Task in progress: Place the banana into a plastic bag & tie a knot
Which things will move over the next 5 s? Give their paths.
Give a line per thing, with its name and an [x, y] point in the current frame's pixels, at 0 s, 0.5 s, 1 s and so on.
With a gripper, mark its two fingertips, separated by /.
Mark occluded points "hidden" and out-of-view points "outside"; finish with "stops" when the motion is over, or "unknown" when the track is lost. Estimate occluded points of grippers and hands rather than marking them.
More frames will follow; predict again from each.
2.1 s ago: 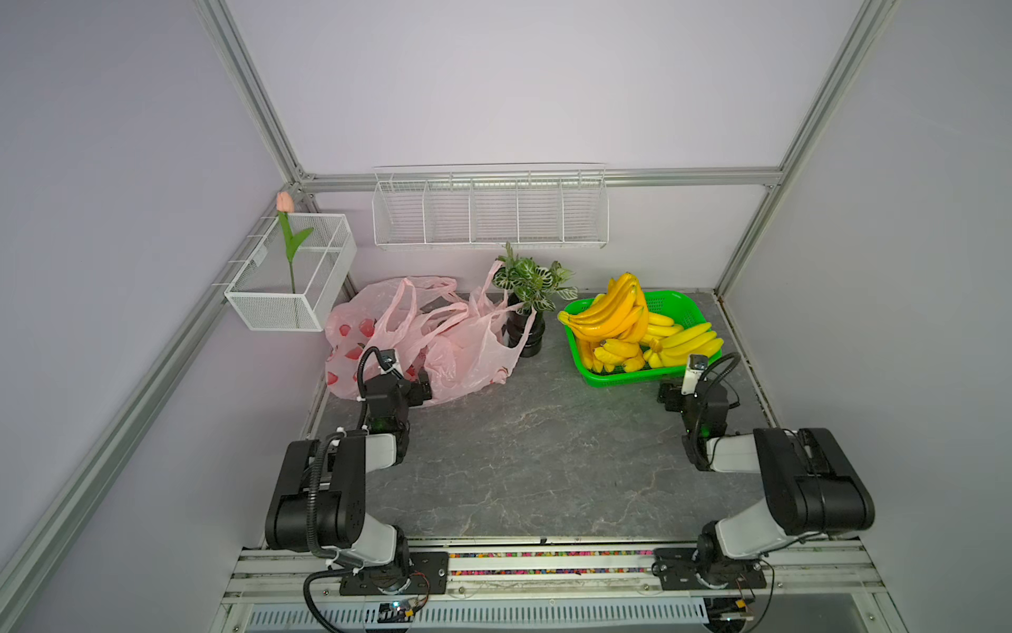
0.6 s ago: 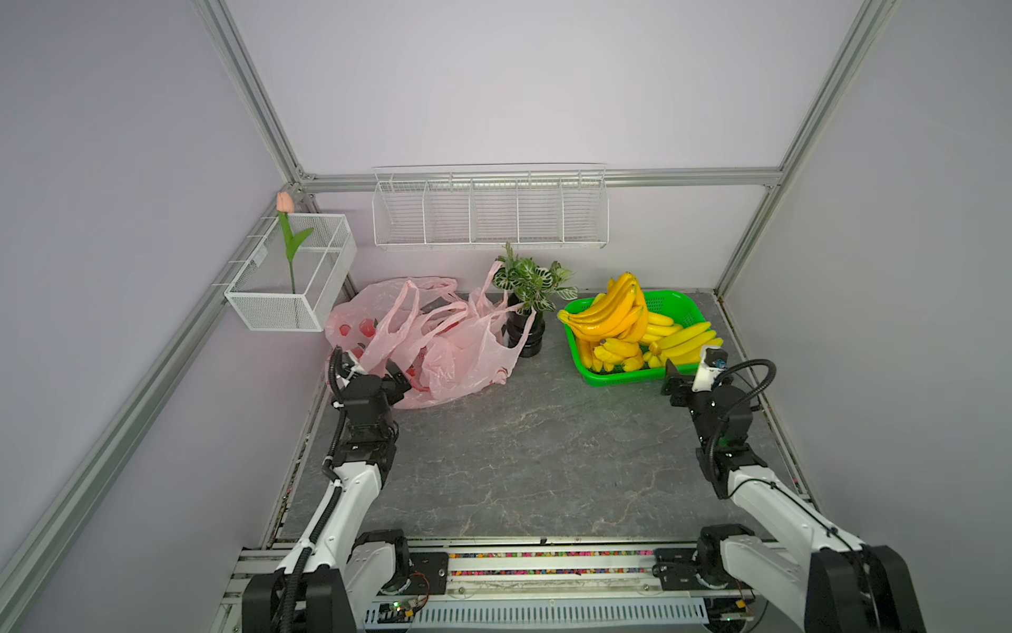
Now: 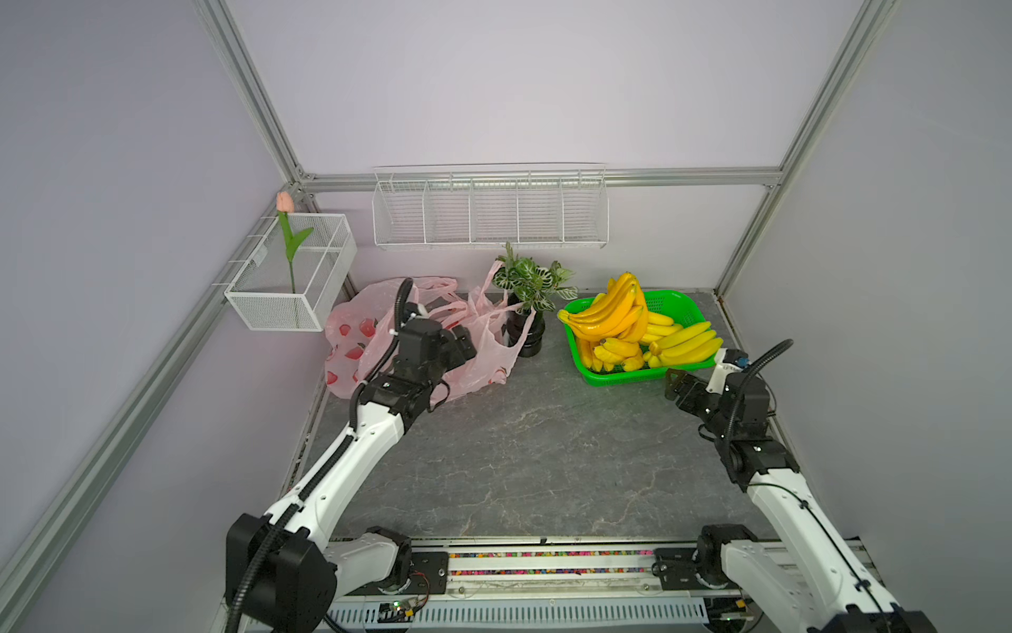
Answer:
pink plastic bag: [474, 345] [475, 347] [479, 359] [479, 396] [483, 397] [488, 398] [503, 403] [525, 410] [542, 402] [541, 399] [533, 400]
second pink plastic bag: [430, 348] [430, 348] [430, 351] [429, 362] [431, 362] [433, 362] [440, 361] [450, 358] stops
robot's left gripper: [435, 347]/[469, 332] [481, 336]/[499, 332] [459, 375]/[459, 375] [480, 427]/[480, 427] [499, 424]/[499, 424] [508, 426]/[508, 426] [501, 430]/[509, 433] [453, 392]/[486, 395] [520, 405]/[551, 415] [520, 413]/[546, 422] [499, 399]/[499, 399]
robot's right gripper: [668, 371]/[697, 385] [647, 379]/[677, 389] [604, 388]/[632, 390] [528, 426]/[556, 425] [524, 416]/[551, 419] [512, 421]/[532, 427] [525, 414]/[526, 415] [555, 407]/[556, 407] [560, 398]/[561, 398] [558, 401]/[559, 401] [565, 405]/[566, 405]

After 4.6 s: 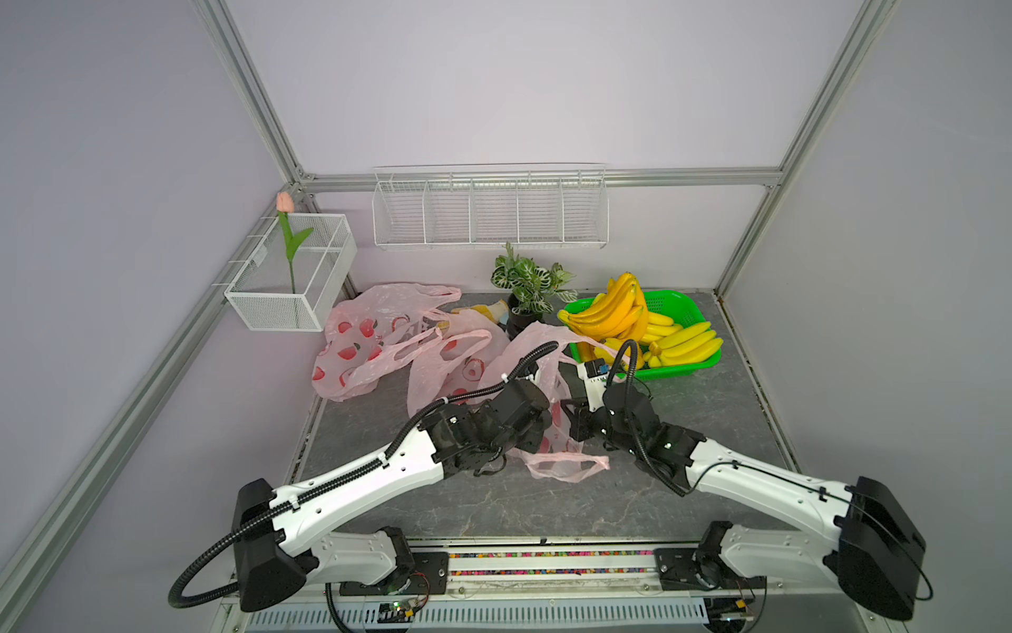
pink plastic bag: [541, 399] [532, 401] [522, 403] [518, 407] [517, 411] [519, 424] [522, 424] [523, 423] [526, 422] [530, 422] [533, 426]
orange-yellow banana bunch: [604, 310] [604, 310] [604, 310] [604, 310] [604, 310] [604, 310] [604, 311] [607, 305] [618, 309] [624, 354] [607, 396]
robot's left gripper: [525, 414]/[538, 418] [486, 393]/[486, 393] [487, 391]/[487, 391] [501, 389]/[501, 389] [504, 388]/[504, 388] [502, 386]/[502, 386] [509, 390]/[509, 390] [517, 389]/[517, 389] [523, 382]/[523, 382] [534, 378]/[534, 378] [543, 383]/[543, 383]
robot's right gripper: [559, 400]/[560, 400] [565, 409]/[566, 409] [545, 418]/[565, 416] [615, 382]/[650, 385] [645, 335]/[680, 346] [624, 298]/[656, 307] [619, 288]/[636, 294] [623, 288]/[633, 291] [645, 281]/[657, 285] [656, 336]/[669, 339] [627, 377]/[640, 378]

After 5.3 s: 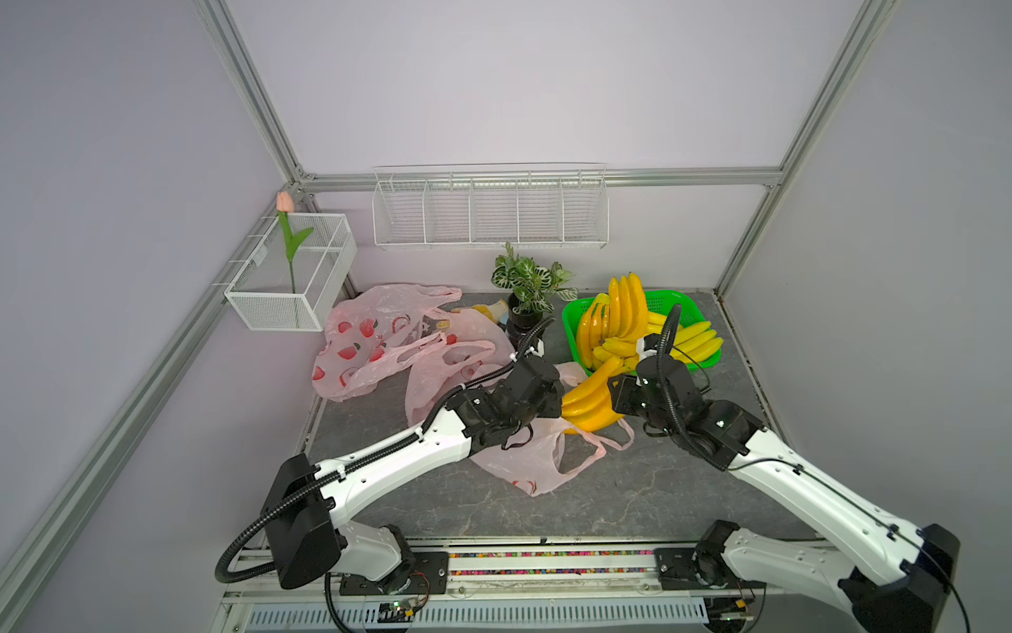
second pink plastic bag: [455, 366] [455, 366] [455, 369] [451, 369] [438, 372] stops
orange-yellow banana bunch: [595, 399] [580, 408] [557, 415] [543, 416] [529, 423] stops
robot's left gripper: [551, 386]/[551, 386] [553, 379]/[553, 379] [573, 378]/[573, 378] [565, 373]/[565, 373] [542, 375]/[542, 375] stops
robot's right gripper: [609, 379]/[620, 382] [594, 390]/[603, 395] [568, 397]/[576, 399] [565, 387]/[574, 390] [532, 392]/[549, 392] [558, 403]/[586, 399] [624, 354]/[655, 358] [640, 319]/[669, 330] [628, 301]/[652, 308] [627, 305]/[640, 308] [645, 293]/[656, 296]

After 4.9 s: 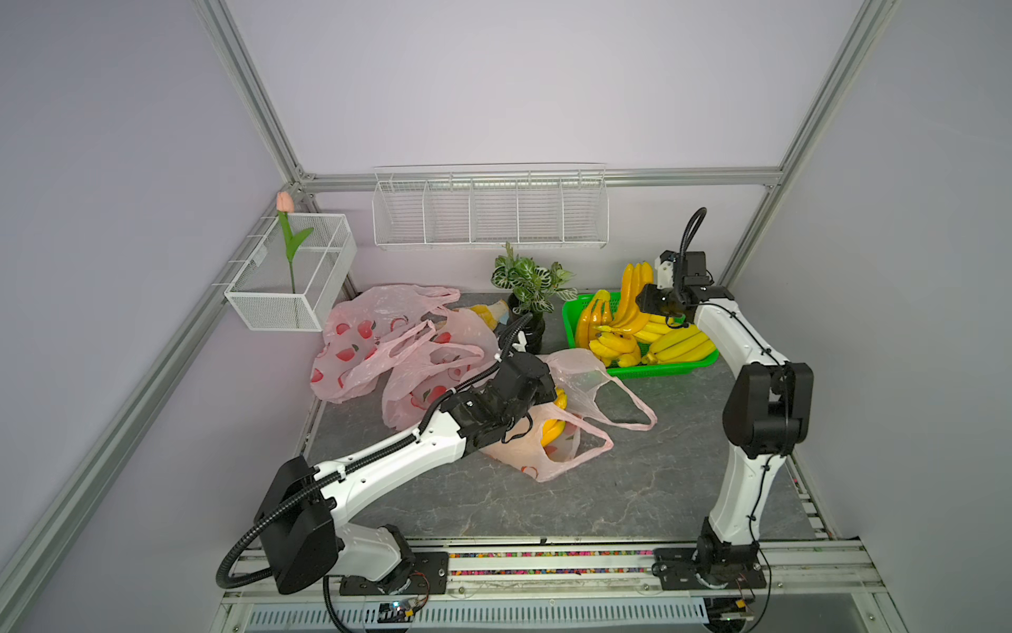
yellow banana bunch: [634, 299] [632, 326] [621, 372] [619, 394] [629, 386] [621, 381] [606, 399] [588, 421] [576, 421] [574, 402] [574, 402]
robot's left gripper: [545, 372]/[545, 372] [549, 371]/[549, 371] [553, 369]/[553, 369] [555, 373]/[555, 373] [553, 372]/[553, 372] [562, 375]/[562, 375] [565, 371]/[565, 371] stops
robot's right gripper: [639, 297]/[650, 299] [660, 310]/[672, 312] [637, 367]/[651, 367] [616, 402]/[630, 400] [642, 380]/[657, 379] [635, 373]/[650, 373] [624, 397]/[637, 400] [596, 420]/[608, 421] [584, 415]/[595, 417] [583, 389]/[594, 391] [585, 380]/[598, 381]

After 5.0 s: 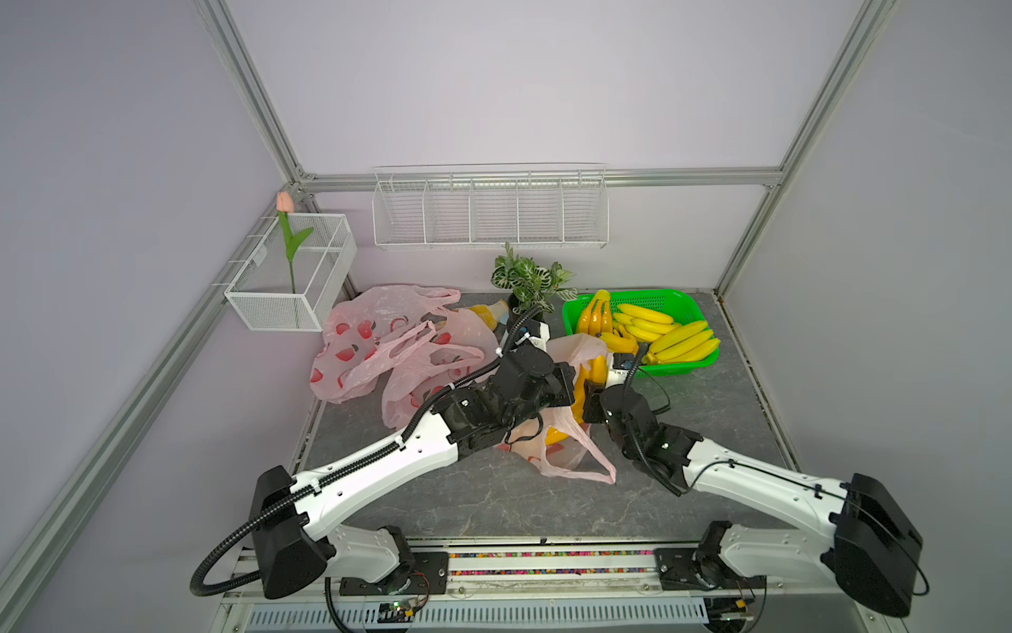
pink plastic bag: [550, 408] [549, 407] [534, 404] [527, 399] stops
yellow banana bunch: [574, 402] [558, 402] [547, 402] [541, 397] stops
robot's left gripper: [573, 372]/[573, 372] [574, 372]/[574, 372] [538, 364]/[538, 364] [513, 351]/[513, 351] [511, 351]/[511, 351] [509, 352]/[509, 352] [509, 354]/[510, 354] [487, 353]/[513, 351] [534, 364]/[557, 389] [565, 388]/[576, 405] [562, 387]/[562, 387]
robot's right gripper: [585, 380]/[598, 381] [548, 383]/[558, 385] [529, 379]/[555, 384] [572, 395]/[602, 389] [571, 429]/[592, 412] [578, 430]/[596, 414] [563, 428]/[571, 420] [572, 397]/[573, 396] [562, 385]/[563, 384] [561, 387]/[562, 386] [566, 384]/[578, 375]

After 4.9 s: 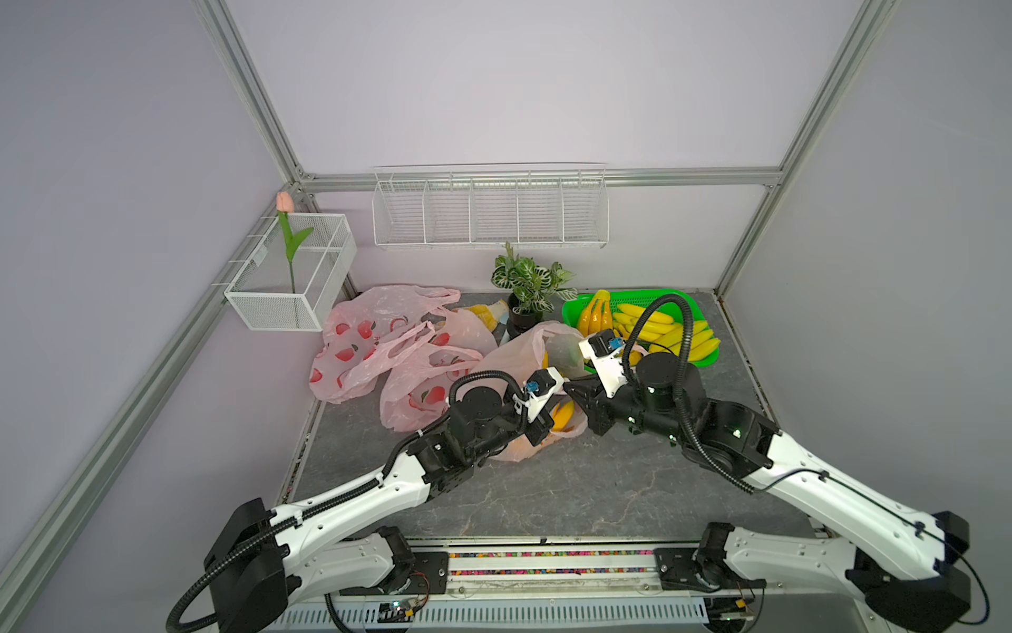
pink plastic bag: [530, 394] [534, 391] [534, 391] [536, 391] [543, 399] [550, 411] stops
second pink plastic bag: [435, 372] [435, 372] [435, 372] [435, 372] [435, 372] [435, 372] [437, 373] [440, 374] [438, 364] [435, 350] [435, 350]
orange-yellow banana bunch: [519, 418] [520, 418] [520, 418] [520, 418] [533, 430] [545, 441] stops
yellow banana bunch: [546, 392] [544, 391] [544, 391] [543, 391] [550, 406] [554, 423] stops
robot's left gripper: [565, 390]/[565, 390] [554, 382]/[554, 382] [550, 381]/[550, 381] [546, 380]/[546, 380] [515, 343]/[515, 343] [524, 320]/[524, 320] [570, 338]/[570, 338] [559, 333]/[559, 333] [573, 353]/[579, 358] [558, 364]/[574, 378] [562, 362]/[578, 380]
robot's right gripper: [564, 383]/[568, 381] [638, 370]/[660, 367] [624, 364]/[643, 362] [629, 350]/[635, 349] [649, 306]/[650, 306] [618, 325]/[619, 325] [590, 327]/[591, 326] [589, 310]/[590, 309] [582, 344]/[583, 343] [571, 348]/[571, 347] [562, 352]/[563, 351]

